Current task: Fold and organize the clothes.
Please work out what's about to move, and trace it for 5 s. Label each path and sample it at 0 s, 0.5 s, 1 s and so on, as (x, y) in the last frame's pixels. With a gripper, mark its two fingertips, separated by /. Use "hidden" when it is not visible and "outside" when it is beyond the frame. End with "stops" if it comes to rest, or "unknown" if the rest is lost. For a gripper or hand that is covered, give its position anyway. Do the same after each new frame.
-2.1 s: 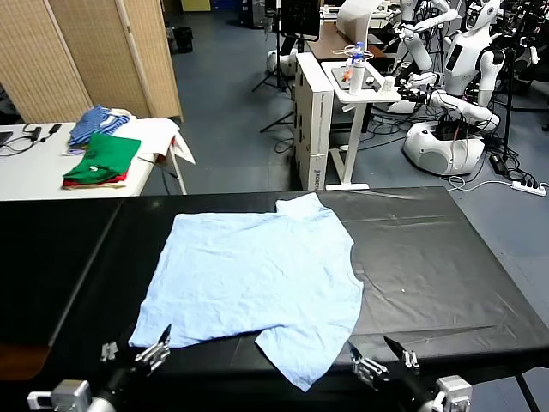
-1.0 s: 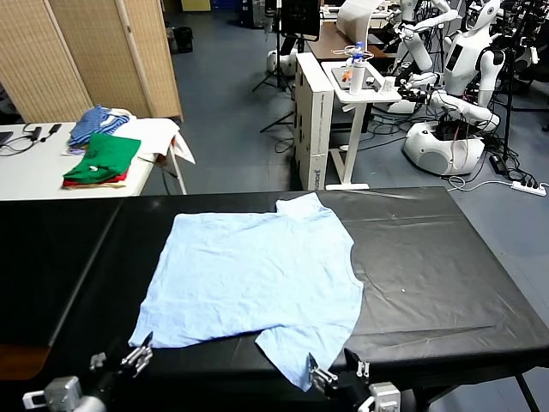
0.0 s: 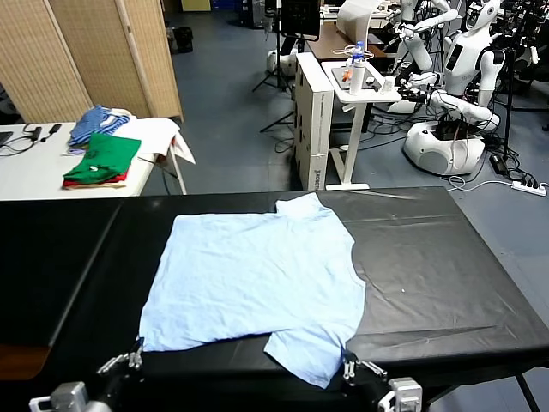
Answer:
light blue T-shirt: (264, 280) (268, 280) (271, 280) (273, 275) (270, 264) (272, 261) stops
robot's left gripper: (144, 337)/(148, 336) (146, 343)/(150, 342) (149, 321)/(152, 320) (152, 302)/(155, 301) (156, 282)/(159, 281) (170, 266)/(173, 265) (174, 260)/(179, 259) (154, 279)/(188, 274) (156, 303)/(191, 297) (158, 311)/(192, 306) (176, 303)/(180, 303)
robot's right gripper: (357, 345)/(354, 345) (369, 340)/(365, 340) (361, 308)/(357, 308) (362, 279)/(359, 279) (357, 263)/(354, 264) (356, 265)/(353, 265) (368, 269)/(345, 273) (383, 282)/(351, 289) (379, 289)/(348, 297) (377, 295)/(350, 301) (368, 299)/(365, 300)

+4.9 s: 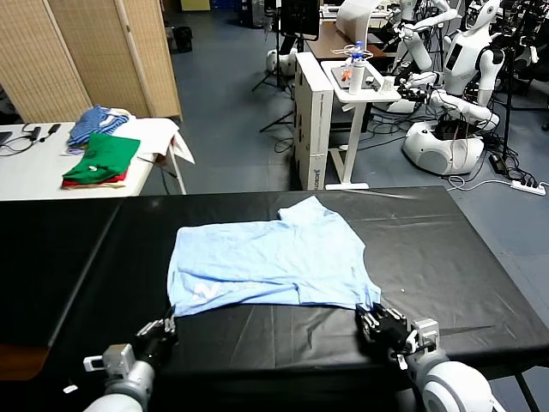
light blue T-shirt: (274, 260) (278, 264) (284, 279) (287, 286) (286, 286) (284, 285) (283, 287) stops
robot's left gripper: (176, 304)/(180, 304) (168, 301)/(171, 301) (161, 316)/(165, 316) (153, 325)/(167, 325) (124, 315)/(164, 310) (123, 309)/(162, 306) (127, 324)/(167, 321) (139, 267)/(172, 262) (158, 236)/(187, 233) (178, 231)/(205, 229) (180, 239)/(207, 238)
robot's right gripper: (366, 298)/(363, 299) (380, 306)/(377, 307) (390, 326)/(387, 327) (407, 314)/(373, 323) (397, 283)/(364, 291) (402, 262)/(370, 270) (398, 251)/(367, 258) (376, 226)/(347, 233) (361, 217)/(334, 224) (353, 218)/(327, 225) (348, 221)/(323, 227)

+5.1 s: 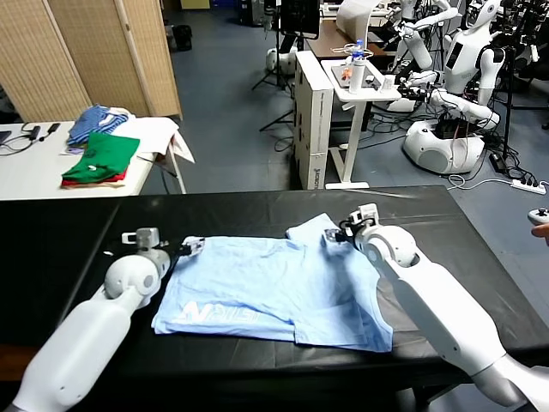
light blue T-shirt: (280, 288) (280, 288) (279, 286) (277, 285) (277, 289) (278, 296) stops
robot's left gripper: (180, 241)/(208, 239) (189, 241)/(202, 240) (192, 239)/(195, 239) (181, 239)/(183, 239) (180, 252)/(183, 252) (181, 270)/(184, 270) (180, 275)/(182, 276) (176, 278)/(179, 278) (156, 280)/(188, 279) (153, 293)/(185, 288) (170, 300)/(187, 297)
robot's right gripper: (347, 222)/(324, 227) (339, 226)/(329, 228) (338, 218)/(335, 218) (345, 222)/(343, 223) (353, 237)/(350, 237) (356, 260)/(353, 261) (355, 276)/(352, 277) (352, 280)/(348, 281) (370, 268)/(340, 277) (385, 256)/(352, 264) (386, 252)/(353, 259)

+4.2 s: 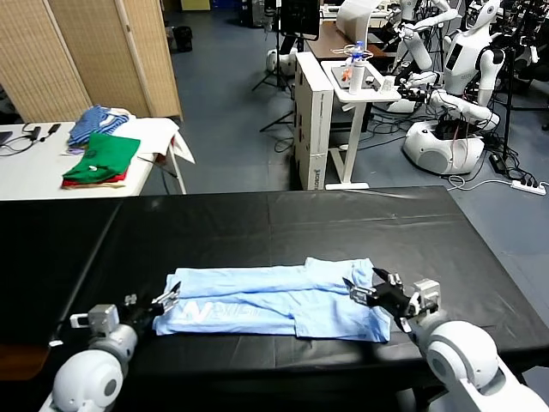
light blue T-shirt: (276, 300) (277, 300) (277, 300) (270, 300) (229, 299) (230, 297) (253, 298) (262, 299) stops
robot's left gripper: (152, 284)/(184, 282) (158, 298)/(189, 292) (180, 303)/(186, 301) (174, 295)/(177, 295) (122, 282)/(126, 283) (166, 274)/(170, 274) (243, 275)/(246, 274) (280, 276)/(283, 276) (295, 278)/(298, 278) (296, 285)/(320, 280) (244, 260)/(275, 257)
robot's right gripper: (376, 261)/(344, 270) (385, 254)/(353, 262) (385, 250)/(353, 257) (388, 249)/(355, 256) (389, 249)/(356, 254) (403, 256)/(369, 260) (409, 272)/(374, 275) (408, 275)/(373, 278) (406, 276)/(371, 279) (389, 275)/(356, 281) (347, 276)/(316, 291)

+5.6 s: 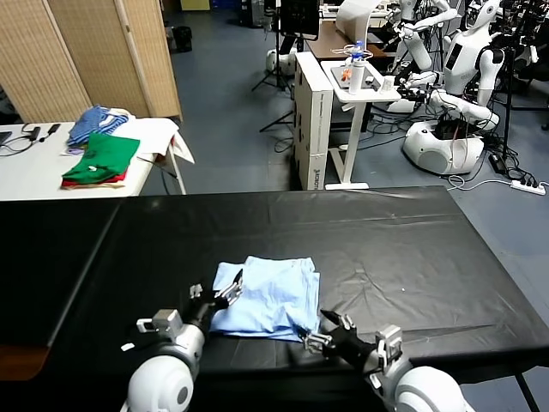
light blue T-shirt: (264, 300) (265, 300) (266, 300) (268, 300) (268, 300) (236, 297) (183, 292) (131, 288) (130, 286) (174, 291) (210, 295)
robot's left gripper: (216, 271)/(247, 269) (209, 271)/(240, 269) (200, 275)/(231, 273) (204, 289)/(234, 283) (212, 292)/(237, 282) (223, 289)/(229, 285) (195, 281)/(199, 281) (114, 269)/(119, 269) (102, 255)/(107, 254) (208, 274)/(212, 273) (255, 283)/(259, 282)
robot's right gripper: (321, 308)/(291, 322) (309, 318)/(306, 320) (331, 303)/(304, 315) (354, 281)/(321, 292) (357, 277)/(324, 288) (358, 277)/(325, 288) (363, 276)/(329, 287) (358, 279)/(325, 289) (360, 285)/(327, 294) stops

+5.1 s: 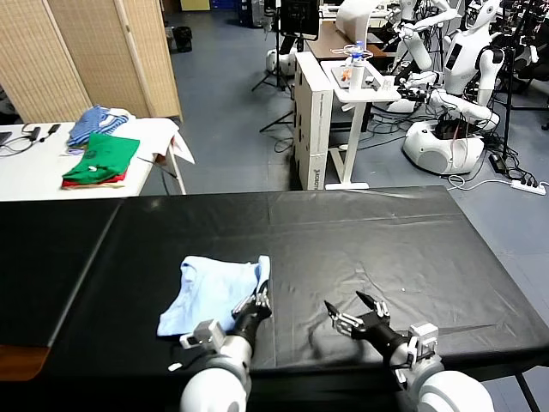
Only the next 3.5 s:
light blue T-shirt: (217, 296) (232, 299) (234, 299) (240, 299) (261, 299) stops
robot's left gripper: (262, 283)/(265, 281) (269, 277)/(289, 274) (224, 269)/(255, 264) (190, 271)/(223, 266) (167, 275)/(202, 270) (151, 283)/(188, 278) (130, 313)/(171, 308) (127, 338)/(169, 334)
robot's right gripper: (356, 289)/(324, 297) (343, 294)/(312, 302) (310, 290)/(281, 297) (287, 297)/(285, 298) (318, 297)/(310, 298) (346, 282)/(315, 291) (391, 281)/(353, 290) (429, 341)/(385, 343)

